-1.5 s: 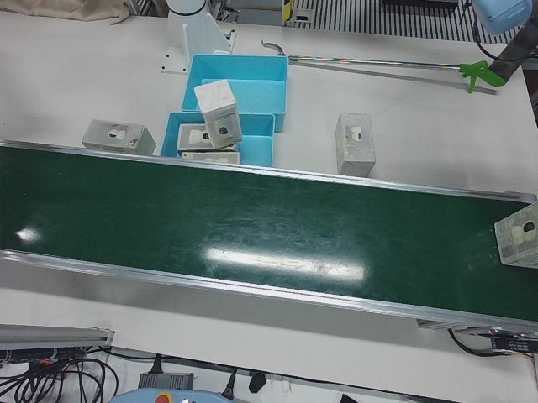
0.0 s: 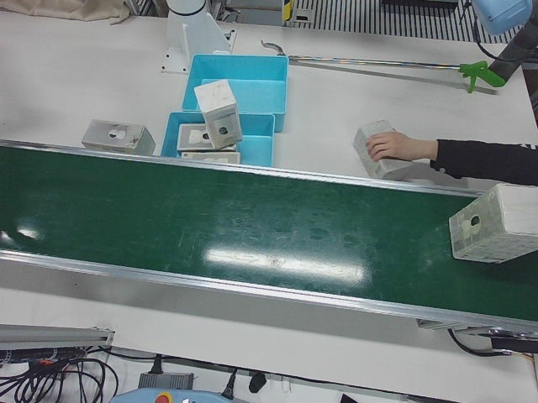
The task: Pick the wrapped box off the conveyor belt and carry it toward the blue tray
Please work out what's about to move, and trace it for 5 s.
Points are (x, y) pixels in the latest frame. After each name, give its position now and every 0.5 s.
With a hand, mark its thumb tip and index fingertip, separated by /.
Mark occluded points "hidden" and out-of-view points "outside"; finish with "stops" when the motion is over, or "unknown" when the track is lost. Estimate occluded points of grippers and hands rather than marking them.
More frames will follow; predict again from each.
large wrapped white box: (501, 223) (486, 221) (471, 219) (455, 217) (438, 215) (420, 213) (403, 212) (387, 210) (370, 208) (354, 206) (337, 204)
small wrapped grey box: (388, 153) hidden hidden hidden hidden (514, 194) hidden hidden hidden hidden hidden
human hand: (382, 134)/(367, 141) outside outside outside outside (511, 190)/(502, 188) outside outside outside outside outside

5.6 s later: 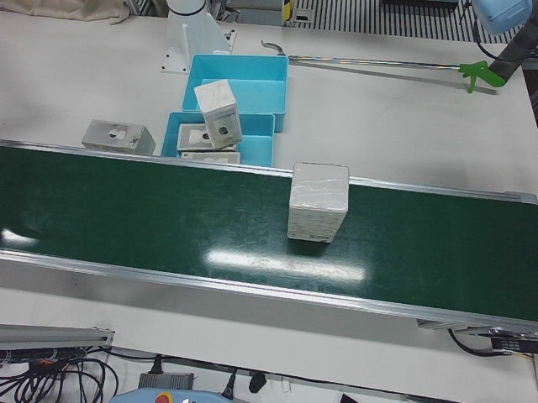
large wrapped white box: (318, 202) (300, 200) (283, 198) (266, 196) (249, 194) (232, 192) (217, 191) (201, 189) (186, 187) (171, 185) (156, 184)

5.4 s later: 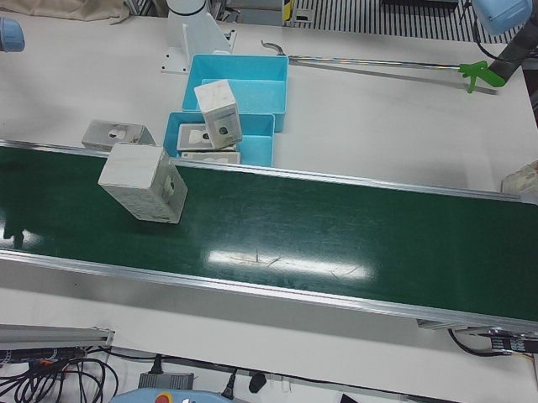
large wrapped white box: (145, 182) (129, 181) (113, 179) (98, 177) (83, 175) (68, 174) (53, 172) (40, 170) (28, 169) (29, 166) (33, 141)
small wrapped grey box: (526, 183) (529, 184) (532, 184) (534, 185) hidden hidden hidden (505, 184) (492, 177) (516, 182) (532, 186)

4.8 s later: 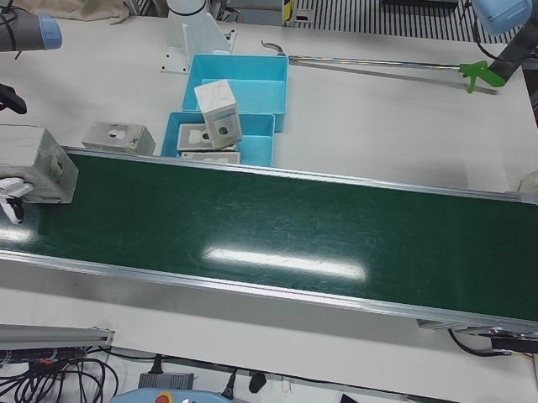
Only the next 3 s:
large wrapped white box: (30, 164) (36, 114) (69, 92) (121, 91) (143, 102) (153, 116) (164, 130)
five-fingered robot hand: (20, 126)/(23, 181) (19, 78)/(22, 131) (53, 59)/(57, 109) (111, 63)/(118, 109) (135, 61)/(139, 111) (146, 58)/(147, 115) (157, 54)/(155, 118)

